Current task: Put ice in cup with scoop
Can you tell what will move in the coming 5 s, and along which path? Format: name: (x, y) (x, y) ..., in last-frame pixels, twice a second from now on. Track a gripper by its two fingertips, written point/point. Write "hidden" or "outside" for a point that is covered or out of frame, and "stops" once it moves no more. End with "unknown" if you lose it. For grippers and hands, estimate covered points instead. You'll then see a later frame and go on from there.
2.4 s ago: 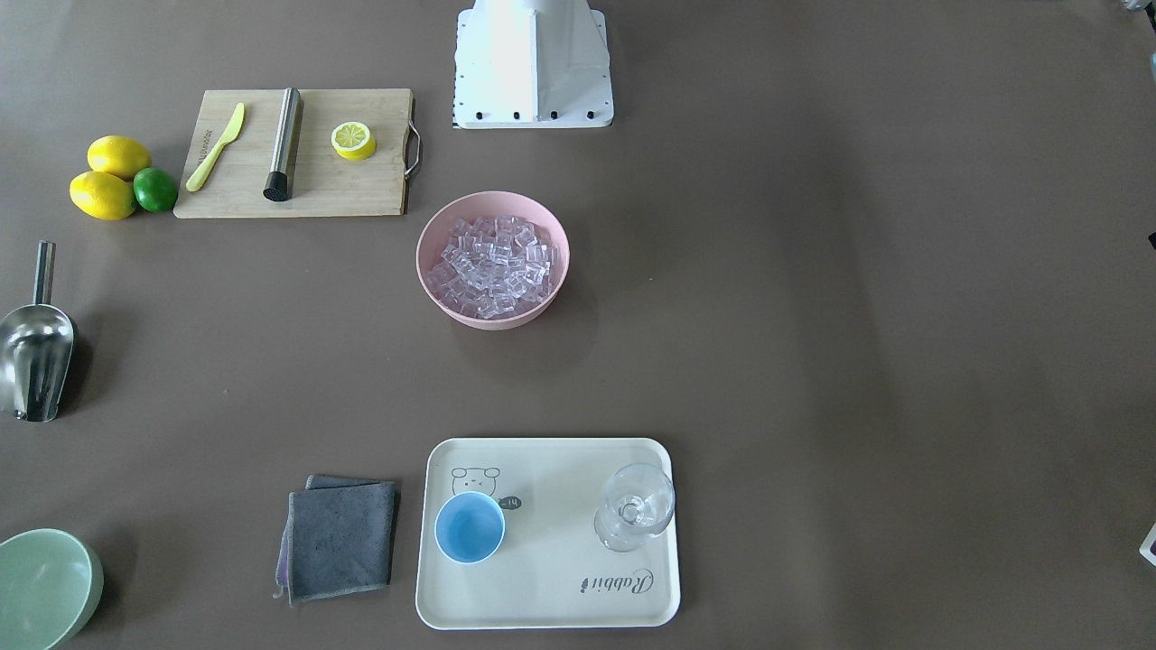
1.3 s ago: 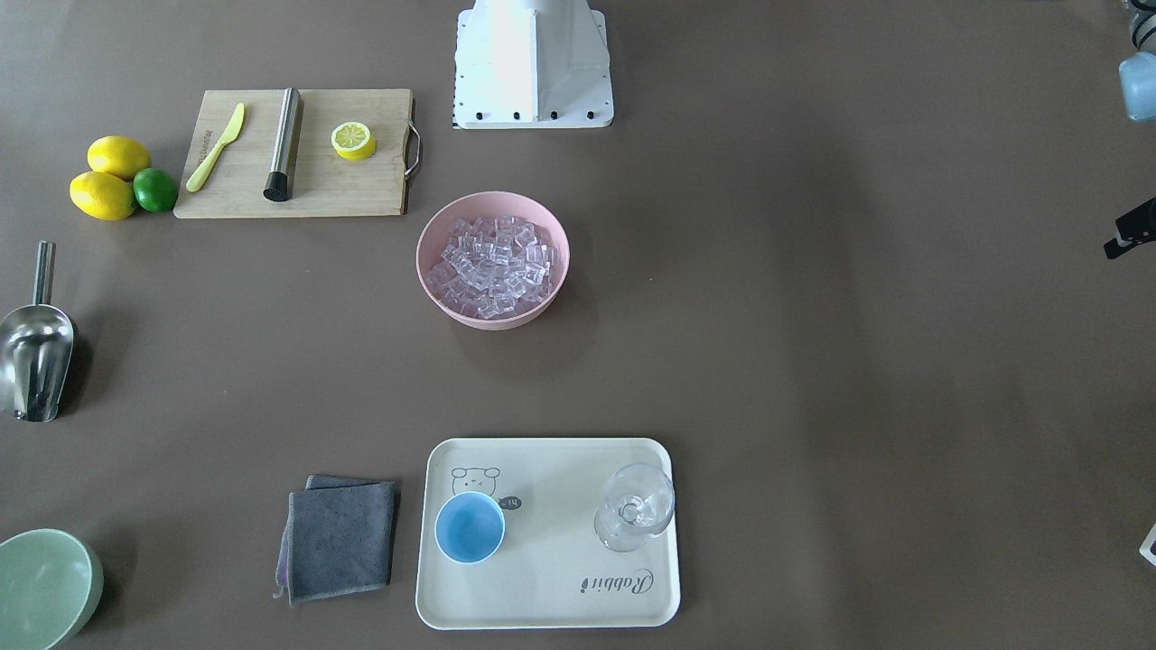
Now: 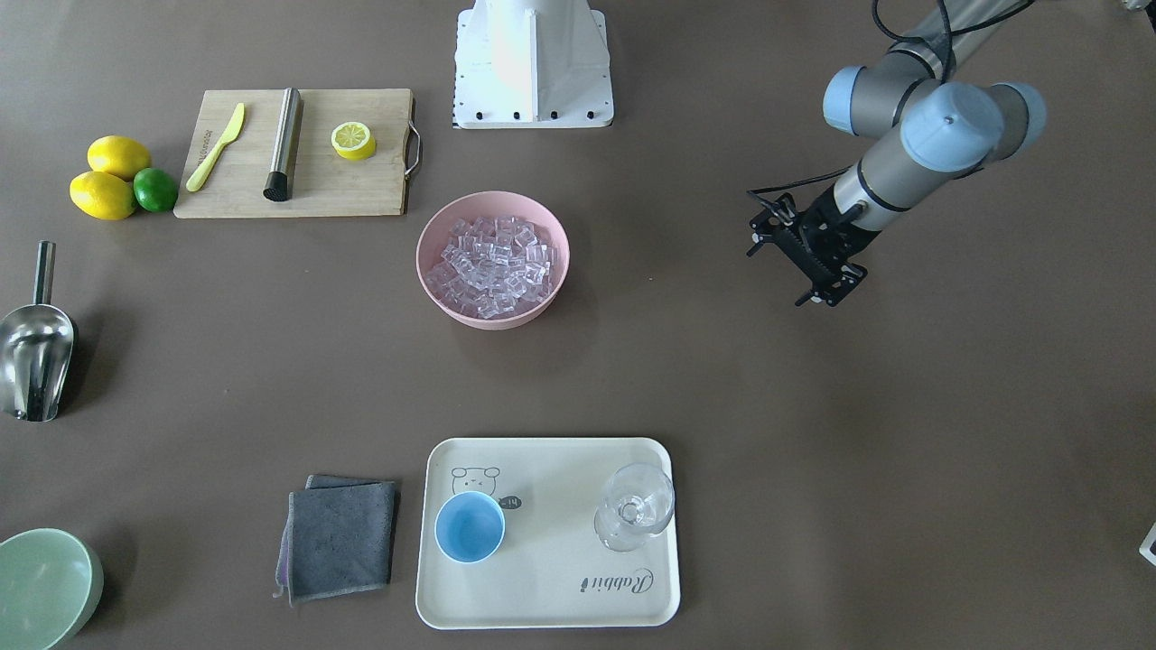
metal scoop: (36, 343) (36, 343) (37, 343) (37, 343) (38, 343) (39, 340) (41, 337) (104, 309) (198, 269) (259, 245) (297, 234)
robot's left gripper: (799, 304)/(753, 259) (666, 285)/(632, 238) (617, 285)/(587, 238) (601, 307)/(571, 260) (589, 334)/(568, 283) (578, 325)/(563, 272) (574, 327)/(559, 273) (570, 314)/(557, 259) stops
robot's right gripper: outside (24, 247)/outside (59, 263)/outside (84, 274)/(19, 282) (78, 278)/(47, 282) (72, 266)/(57, 268) (49, 257)/(31, 261) (56, 273)/(37, 282) (135, 243)/(121, 256) (179, 172)/(170, 186) (205, 182)/(199, 197)

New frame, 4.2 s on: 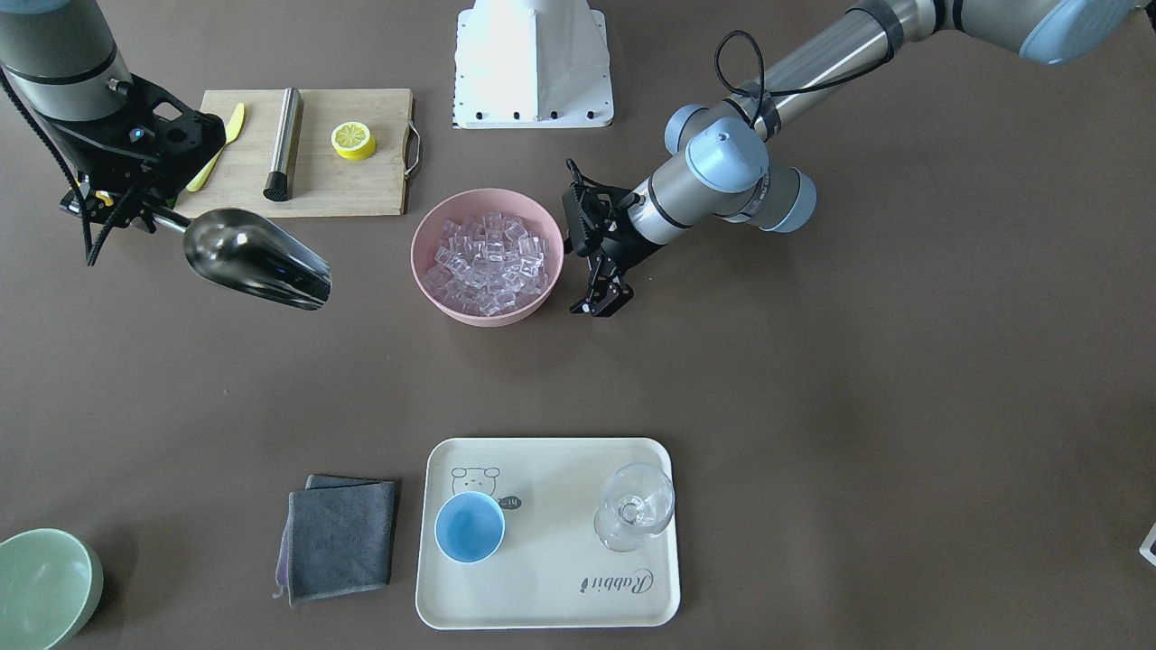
metal scoop: (238, 251) (276, 240) (313, 230) (349, 220) (367, 219) (384, 218) (399, 230) (413, 242) (421, 252) (417, 258) (413, 265)
robot's right gripper: (162, 215)/(150, 228) (186, 169)/(179, 183) (224, 187)/(219, 203) (263, 186)/(259, 202) (290, 166)/(288, 182) (302, 172)/(300, 188) (305, 178)/(303, 194) (331, 198)/(329, 214) (354, 221)/(351, 236) (347, 242)/(344, 255) (346, 247)/(341, 259)

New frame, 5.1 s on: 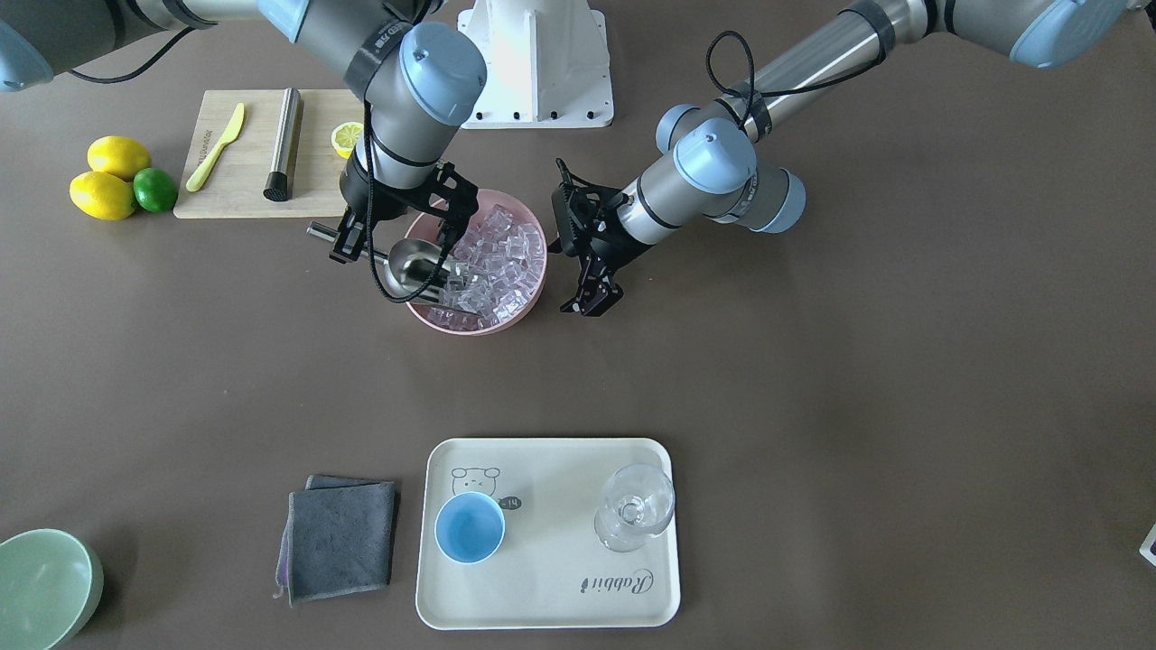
metal scoop: (412, 267) (424, 260) (437, 252) (440, 235) (429, 202) (384, 243) (330, 305) (330, 378) (357, 457) (379, 485) (390, 488)
clear ice cube: hidden hidden hidden (573, 331) (604, 347) stops
robot's left gripper: (560, 314)/(548, 259) (560, 314)/(548, 259) (560, 313)/(548, 259) (559, 312)/(548, 258) (558, 311)/(547, 256) (562, 313)/(550, 258) (579, 304)/(565, 250) (584, 300)/(569, 245) stops
robot's right gripper: (344, 245)/(340, 257) (345, 245)/(339, 257) (358, 242)/(352, 254) (365, 224)/(359, 235) (355, 197)/(348, 208) (333, 204)/(322, 214) (277, 258)/(264, 270) (250, 314)/(236, 327) (280, 373)/(265, 386) (304, 393)/(288, 407) (309, 400)/(294, 414)

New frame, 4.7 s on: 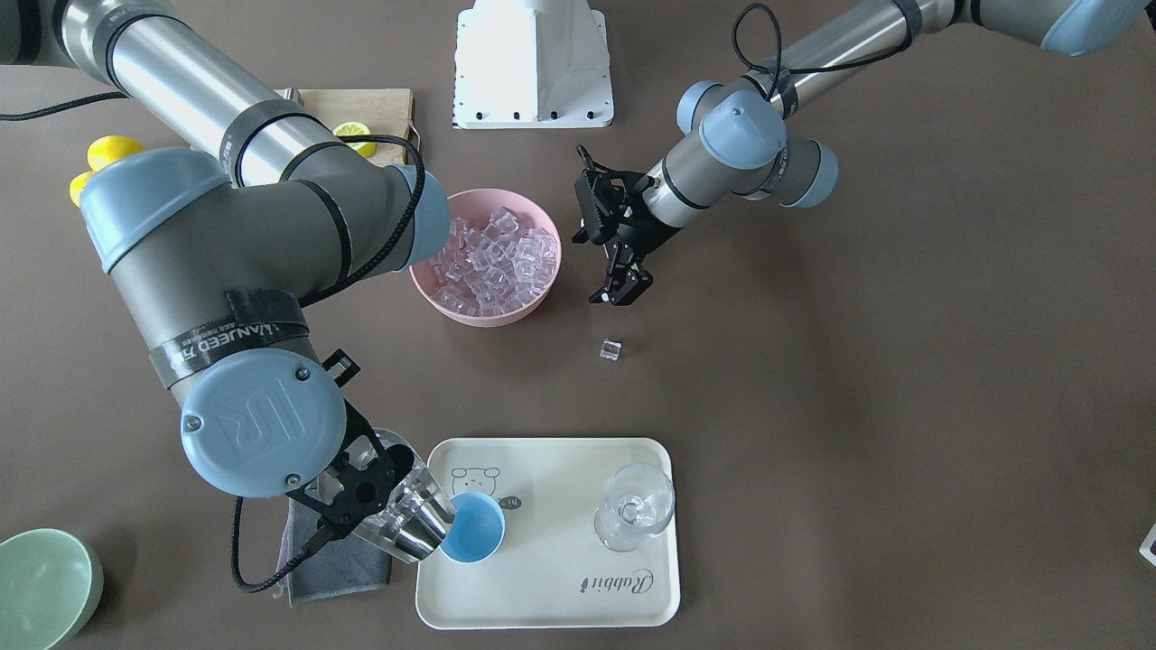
metal scoop: (390, 493) (389, 483) (388, 473) (372, 463) (230, 455) (88, 446) (48, 416) (46, 378) (47, 343) (67, 344) (86, 345)
robot's left gripper: (589, 304)/(573, 249) (591, 306)/(575, 250) (594, 304)/(578, 249) (596, 303)/(579, 248) (613, 294)/(594, 239) (674, 327)/(644, 273) (774, 345)/(729, 296) (949, 346)/(885, 305) (1124, 299)/(1049, 273) outside/(1123, 239) outside/(1144, 224)
robot's right gripper: (307, 400)/(292, 414) (308, 389)/(293, 403) (299, 373)/(284, 388) (294, 373)/(279, 388) (201, 367)/(183, 384) (36, 345)/(11, 358) (23, 276)/outside (60, 239)/(42, 239) (92, 260)/(77, 260) (123, 269)/(109, 269) (123, 271)/(110, 270)

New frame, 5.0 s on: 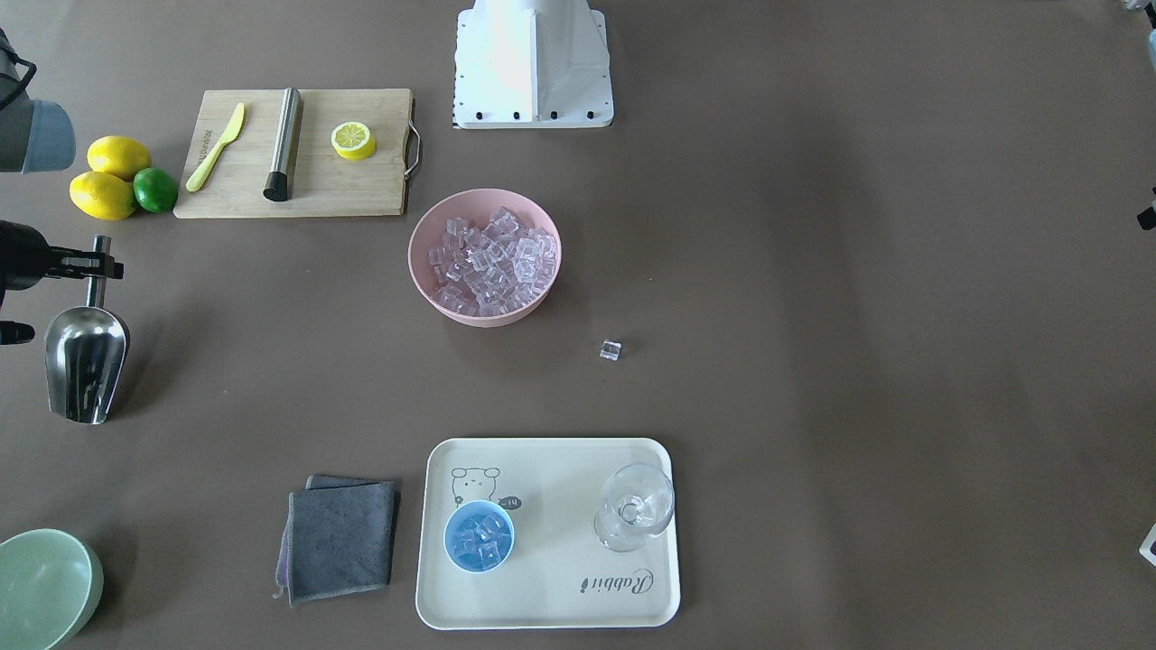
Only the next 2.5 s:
robot's left gripper: outside/(1144, 224) outside stops
robot's right gripper: (123, 270)/(110, 270) (134, 270)/(106, 269) (117, 286)/(56, 285) outside outside outside

